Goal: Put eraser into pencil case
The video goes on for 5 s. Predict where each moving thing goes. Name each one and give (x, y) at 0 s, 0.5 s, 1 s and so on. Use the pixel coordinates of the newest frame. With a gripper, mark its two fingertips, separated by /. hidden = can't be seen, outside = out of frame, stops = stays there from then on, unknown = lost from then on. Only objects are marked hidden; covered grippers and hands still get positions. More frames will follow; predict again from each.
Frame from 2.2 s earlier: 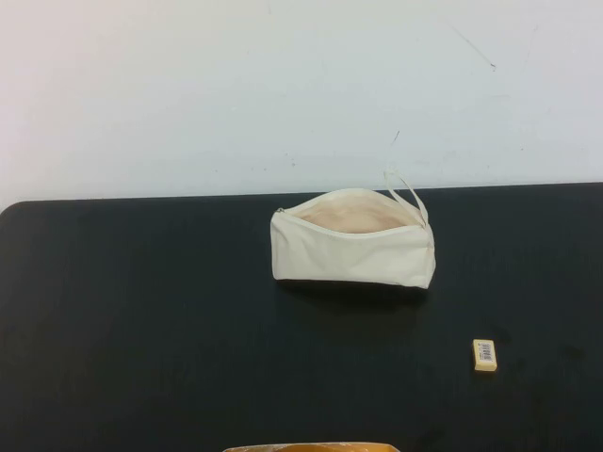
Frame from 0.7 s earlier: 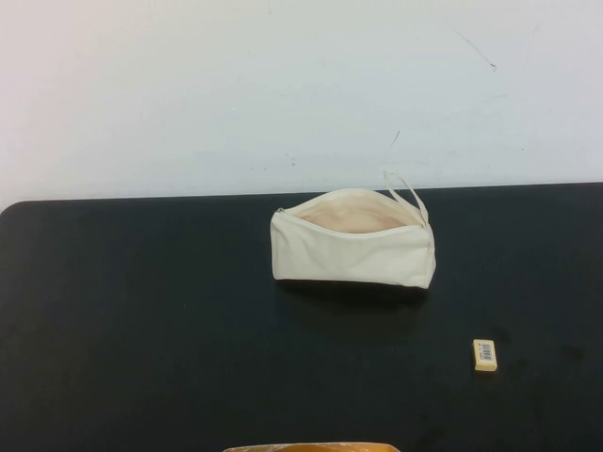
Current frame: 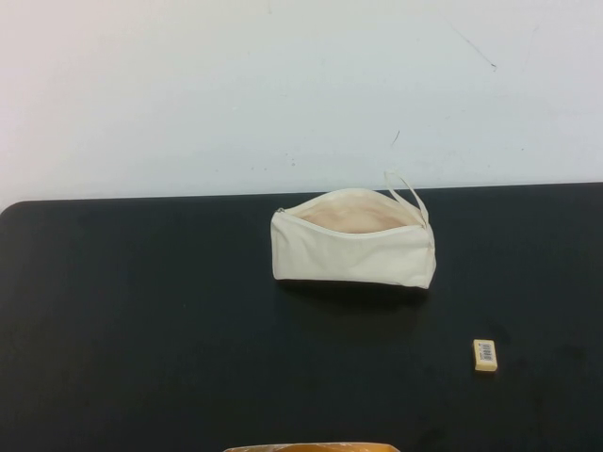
yellow eraser: (484, 355) (484, 355) (484, 355) (484, 355) (484, 355) (484, 356) (491, 349) (502, 339) (514, 329) (514, 329) (508, 261)
robot's right gripper: outside outside outside outside (466, 348)/(504, 332) (465, 362)/(498, 352) (481, 359)/(495, 353) (437, 174)/(437, 174) (478, 297)/(504, 276) (498, 321)/(526, 305) (501, 338)/(515, 330)

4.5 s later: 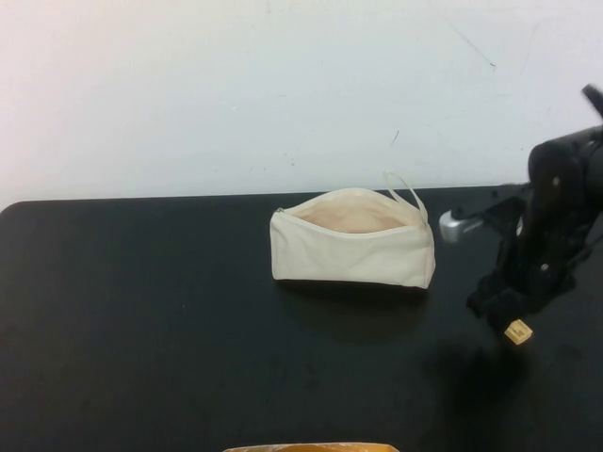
yellow eraser: (514, 329) (508, 256) (501, 184) (370, 155) hidden hidden hidden hidden hidden hidden hidden
robot's right gripper: (497, 324)/(526, 308) (502, 338)/(516, 329) (478, 179)/(494, 171) (357, 155)/(371, 148) (361, 132)/(382, 121) outside outside outside outside outside outside

